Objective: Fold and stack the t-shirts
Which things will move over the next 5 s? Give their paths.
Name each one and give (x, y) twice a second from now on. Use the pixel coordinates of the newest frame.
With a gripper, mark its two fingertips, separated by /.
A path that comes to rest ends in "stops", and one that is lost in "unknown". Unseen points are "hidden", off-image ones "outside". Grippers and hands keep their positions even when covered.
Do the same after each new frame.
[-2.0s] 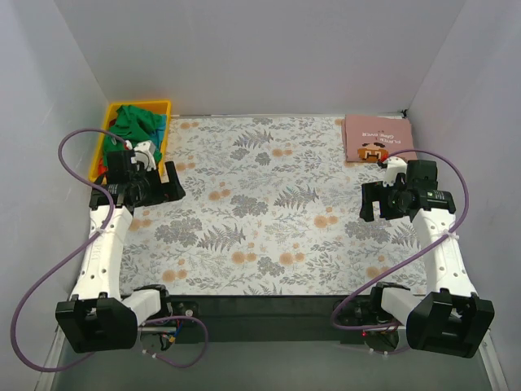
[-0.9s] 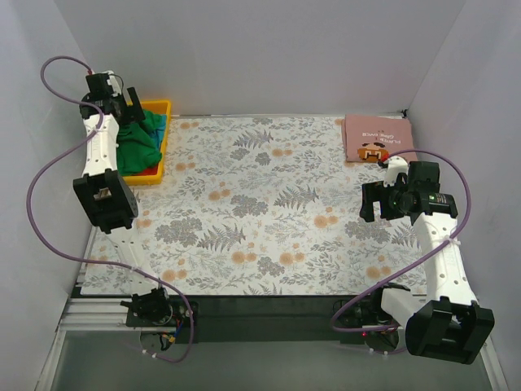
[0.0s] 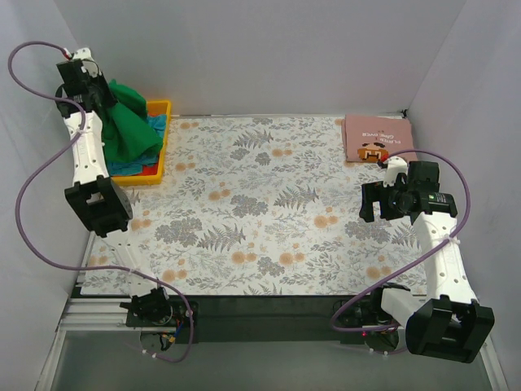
green t-shirt: (127, 126) (138, 66) (217, 144) (251, 207) (251, 207) (251, 207) (251, 193) (251, 171) (248, 148) (249, 221) (262, 236)
robot's left gripper: (112, 97)/(115, 96) (110, 25)/(113, 25) (222, 128)/(224, 129) (209, 191)/(225, 200) (208, 224)/(225, 233) (224, 165)/(243, 175) (247, 195)/(248, 196) (226, 135)/(227, 136) (221, 118)/(223, 120) (236, 224)/(238, 228) (218, 204)/(227, 213)
robot's right gripper: (361, 214)/(387, 209) (361, 214)/(387, 209) (360, 214)/(386, 209) (351, 209)/(373, 202) (293, 200)/(307, 190) (280, 202)/(291, 197) (290, 193)/(290, 193) (319, 148)/(319, 148) (344, 123)/(344, 123) (345, 189)/(345, 189) (359, 233)/(359, 233)

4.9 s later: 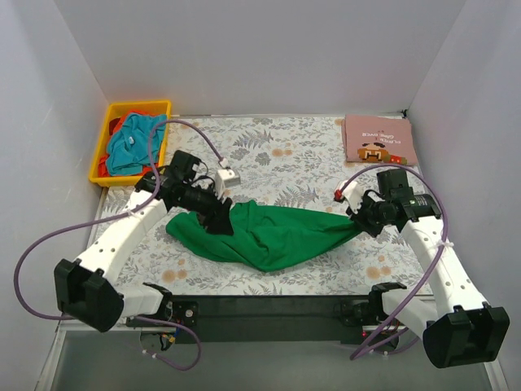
green t-shirt: (262, 235) (263, 236) (263, 236) (263, 236) (263, 236) (264, 233) (268, 205) (284, 238) (282, 243) stops
robot's left gripper: (228, 224)/(234, 233) (228, 204)/(241, 211) (247, 199)/(248, 199) (250, 193)/(263, 205) (239, 207)/(255, 215) (254, 202)/(256, 203) (243, 154)/(244, 156) (236, 247)/(237, 259) (214, 212)/(229, 218) (223, 197)/(240, 202) (212, 222)/(214, 223)
robot's right gripper: (357, 227)/(357, 227) (361, 242)/(361, 242) (360, 240)/(360, 240) (358, 222)/(358, 222) (359, 235)/(359, 235) (360, 238)/(360, 238) (365, 208)/(365, 208) (372, 223)/(372, 223) (366, 249)/(366, 247) (337, 197)/(342, 184) (303, 215)/(306, 209)

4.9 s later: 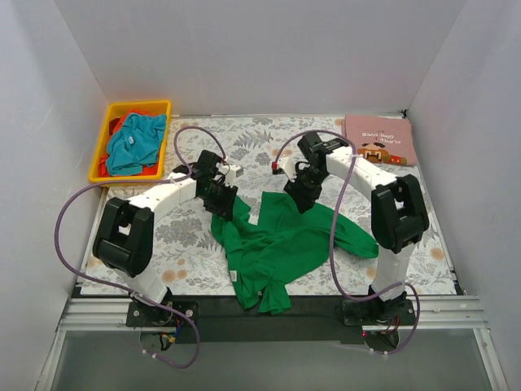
green t-shirt: (282, 244) (280, 248) (279, 250) (279, 249) (279, 249) (279, 249) (280, 249) (281, 241) (278, 211) (272, 163) (271, 168)
robot's left gripper: (226, 217)/(231, 219) (184, 235)/(188, 237) (171, 208)/(184, 210) (176, 207)/(191, 207) (177, 205)/(193, 205) (179, 204)/(196, 204) (193, 195)/(206, 196) (198, 190)/(200, 190) (188, 136)/(190, 136) (154, 92)/(157, 93) (93, 124)/(98, 126)
robot's right gripper: (300, 212)/(304, 204) (323, 229)/(326, 223) (327, 204)/(333, 197) (307, 197)/(313, 190) (298, 201)/(303, 195) (301, 198)/(301, 198) (307, 198)/(307, 198) (323, 187)/(323, 187) (341, 149)/(341, 149) (387, 99)/(387, 99) (471, 102)/(471, 102)

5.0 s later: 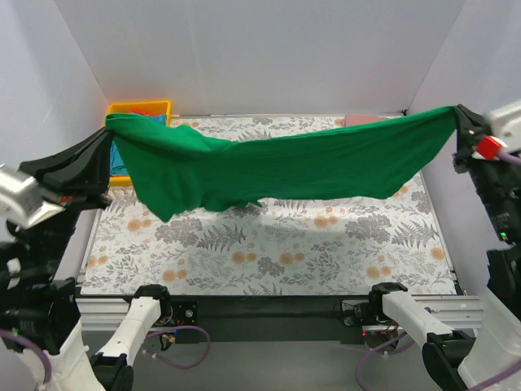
green t-shirt: (270, 165) (275, 218) (276, 243) (274, 240) stops
robot's left gripper: (106, 122)/(110, 123) (104, 106)/(108, 107) (186, 142)/(188, 142) (202, 141)/(204, 142) (188, 134)/(202, 136) (184, 230)/(193, 234) (183, 256)/(189, 259) (182, 260)/(188, 264) (165, 256)/(174, 262) (188, 176)/(200, 181) (204, 147)/(217, 148)
robot's right gripper: (457, 101)/(457, 101) (453, 94)/(453, 94) (361, 157)/(361, 157) (347, 155)/(347, 155) (349, 148)/(369, 135) (360, 242)/(366, 232) (368, 261)/(371, 256) (374, 275)/(376, 270) (372, 268)/(375, 262) (351, 195)/(356, 189) (344, 156)/(350, 153)

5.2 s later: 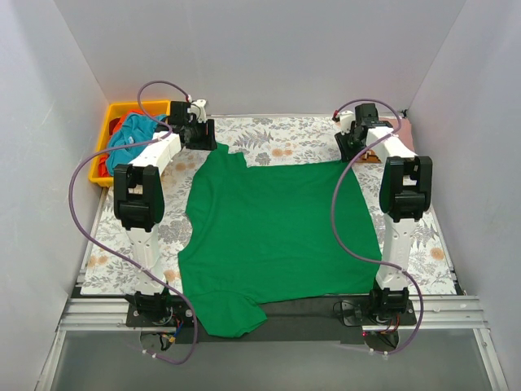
green t-shirt: (274, 236) (274, 236) (274, 236) (274, 236) (274, 236) (274, 236) (274, 236) (274, 234) (275, 239) (277, 254) (276, 253)
robot's left gripper: (205, 146)/(217, 147) (204, 146)/(217, 147) (205, 146)/(218, 147) (207, 147)/(220, 148) (209, 147)/(220, 148) (218, 143)/(224, 144) (218, 140)/(219, 141) (208, 136)/(210, 137) (205, 167)/(207, 168) (206, 214)/(208, 216) (201, 226)/(209, 234)
robot's right gripper: (343, 161)/(349, 158) (341, 159)/(347, 156) (343, 159)/(345, 158) (344, 157)/(344, 157) (345, 153)/(345, 153) (345, 154)/(345, 154) (346, 151)/(346, 151) (351, 149)/(351, 149) (356, 159)/(356, 159) (362, 188)/(362, 188) (363, 199)/(375, 189)

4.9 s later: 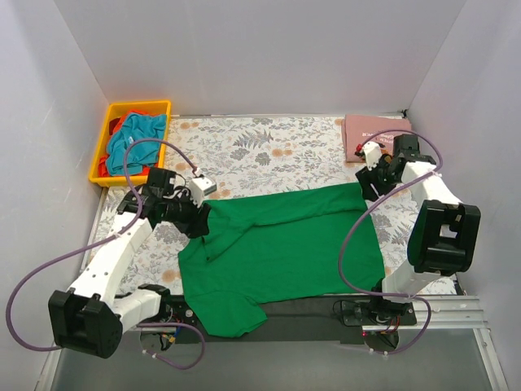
green t-shirt: (276, 253) (276, 253) (276, 253) (274, 247) (270, 238) stops
robot's left gripper: (202, 224)/(209, 232) (181, 199)/(188, 200) (182, 209)/(190, 209) (183, 197)/(185, 197) (177, 185)/(187, 186) (201, 226)/(210, 231) (202, 232)/(213, 239) (203, 235)/(213, 243) (206, 236)/(211, 239) stops
robot's right gripper: (363, 197)/(375, 187) (348, 187)/(353, 184) (350, 195)/(354, 193) (353, 194)/(356, 192) (338, 173)/(345, 169) (258, 182)/(261, 177) (229, 203)/(233, 197) (226, 210)/(230, 203) (229, 210)/(229, 210) stops

